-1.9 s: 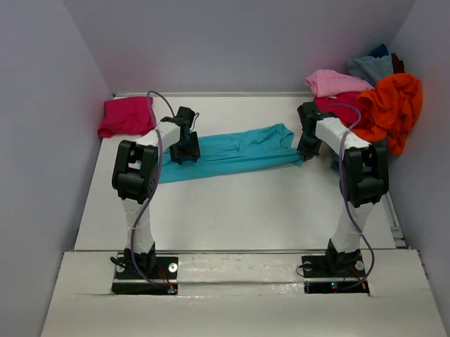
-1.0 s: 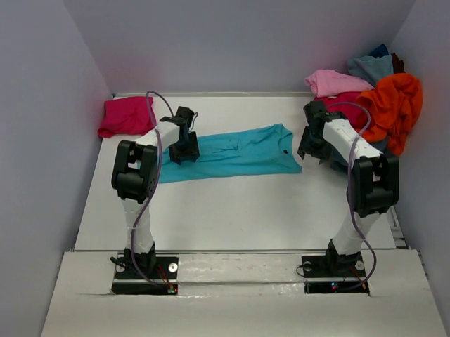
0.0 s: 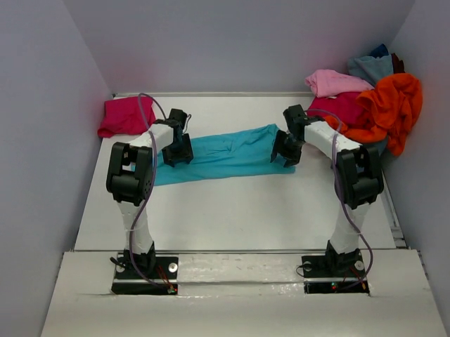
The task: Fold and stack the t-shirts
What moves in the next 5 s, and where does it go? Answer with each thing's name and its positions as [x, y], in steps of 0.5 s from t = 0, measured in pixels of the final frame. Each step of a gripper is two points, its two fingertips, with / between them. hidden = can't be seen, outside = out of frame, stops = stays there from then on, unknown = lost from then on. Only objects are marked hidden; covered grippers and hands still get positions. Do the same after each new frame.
turquoise t-shirt: [214, 157] [214, 158] [214, 158] [214, 159] [214, 160] [214, 163] [213, 168] [212, 171] [212, 171] [211, 173] [209, 174]
robot's left gripper: [173, 165]/[187, 163] [173, 166]/[187, 163] [173, 166]/[187, 163] [173, 166]/[187, 163] [173, 166]/[187, 163] [171, 171]/[186, 168] [171, 184]/[187, 181] [175, 178]/[192, 176] [172, 173]/[189, 171] [164, 180]/[181, 178] [161, 185]/[178, 183]
robot's right gripper: [272, 162]/[284, 166] [274, 177]/[286, 182] [270, 152]/[282, 157] [264, 158]/[275, 162] [269, 166]/[280, 172] [269, 163]/[282, 169] [271, 148]/[283, 154] [272, 143]/[286, 148] [274, 161]/[286, 166] [267, 169]/[279, 174] [265, 160]/[276, 165]

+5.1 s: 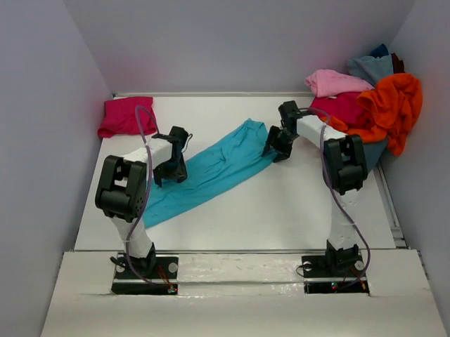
turquoise t-shirt: [208, 175] [211, 179] [218, 182] [223, 184] [224, 185] [224, 185] [224, 185] [223, 185] [220, 185] [216, 185] [209, 180]
robot's left gripper: [161, 186]/[178, 184] [171, 192]/[187, 192] [190, 205]/[206, 208] [202, 192]/[219, 195] [208, 156]/[225, 156] [198, 146]/[213, 145] [204, 143]/[219, 142] [221, 138]/[234, 137] [225, 146]/[238, 144] [214, 144]/[228, 143] [204, 136]/[219, 136]
robot's right gripper: [264, 155]/[275, 161] [259, 140]/[270, 145] [262, 131]/[274, 137] [266, 134]/[278, 139] [263, 149]/[274, 153] [256, 156]/[258, 157] [251, 163]/[253, 164] [249, 158]/[251, 159] [249, 158]/[251, 159] [248, 158]/[251, 159] [237, 145]/[244, 148]

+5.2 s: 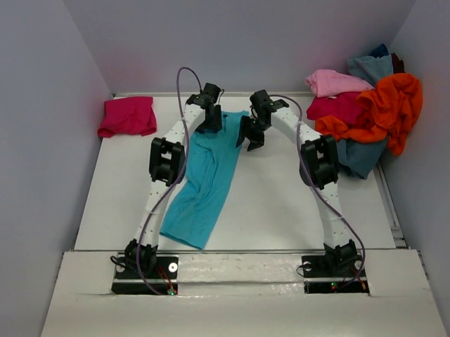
turquoise t-shirt: [205, 177] [197, 171] [192, 168] [192, 168] [191, 170] [202, 173] [212, 175] [216, 176] stops
robot's left gripper: [201, 132]/[215, 132] [190, 128]/[204, 125] [178, 126]/[192, 122] [176, 128]/[190, 124] [177, 128]/[191, 125] [192, 128]/[207, 127] [200, 130]/[214, 129] stops
robot's right gripper: [236, 147]/[247, 150] [220, 186]/[232, 185] [209, 210]/[220, 208] [194, 218]/[205, 216] [196, 225]/[207, 224] [204, 225]/[215, 223] [219, 227]/[231, 226] [232, 229]/[244, 229] [234, 229]/[246, 228] [234, 230]/[246, 227] [220, 222]/[231, 220]

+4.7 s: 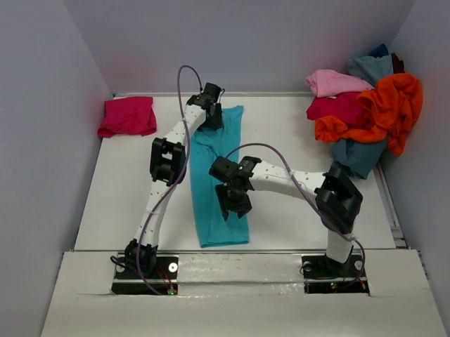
robot's left gripper: [199, 129]/[215, 129] [199, 129]/[215, 129] [199, 129]/[215, 129] [198, 129]/[214, 129] [197, 129]/[213, 128] [197, 129]/[213, 128] [197, 129]/[213, 128] [197, 129]/[213, 128] [196, 128]/[212, 128] [195, 128]/[211, 128] [188, 124]/[207, 123]
robot's right gripper: [226, 220]/[239, 217] [214, 230]/[225, 226] [210, 235]/[220, 230] [205, 238]/[215, 233] [208, 239]/[213, 237] [211, 241]/[212, 241] [214, 243]/[214, 243] [214, 247]/[215, 247] [208, 245]/[228, 234] [228, 206]/[249, 204] [235, 212]/[255, 212]

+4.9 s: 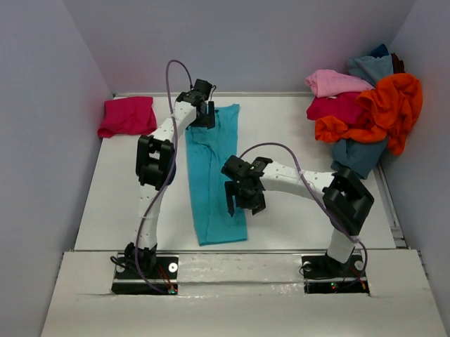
robot's left gripper: [188, 129]/[208, 128] [185, 142]/[206, 139] [187, 192]/[207, 185] [185, 222]/[204, 213] [192, 235]/[208, 223] [200, 241]/[213, 225] [202, 240]/[215, 226] [208, 227]/[215, 214] [181, 218]/[200, 207] [186, 234]/[204, 222] [191, 240]/[207, 228]
robot's right gripper: [233, 214]/[252, 213] [232, 215]/[251, 216] [229, 221]/[247, 225] [235, 225]/[250, 233] [233, 225]/[248, 235] [234, 226]/[247, 238] [232, 224]/[243, 236] [232, 225]/[243, 237] [233, 221]/[249, 230] [239, 228]/[255, 236] [237, 229]/[253, 237]

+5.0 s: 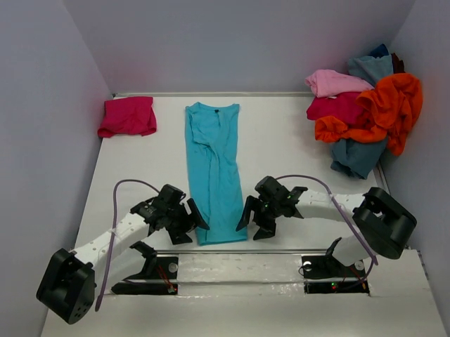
robot's left gripper: [191, 239]/[208, 227] [199, 240]/[214, 228] [199, 242]/[213, 231] [201, 244]/[206, 240] [201, 244]/[206, 240] [199, 245]/[206, 239] [198, 247]/[204, 241] [199, 247]/[205, 242] [200, 247]/[206, 242] [202, 243]/[208, 239] [203, 243]/[206, 240]
robot's right gripper: [237, 229]/[253, 237] [236, 229]/[250, 236] [239, 230]/[245, 233] [240, 231]/[244, 233] [240, 232]/[244, 233] [239, 232]/[243, 234] [240, 235]/[241, 235] [244, 234]/[245, 234] stops

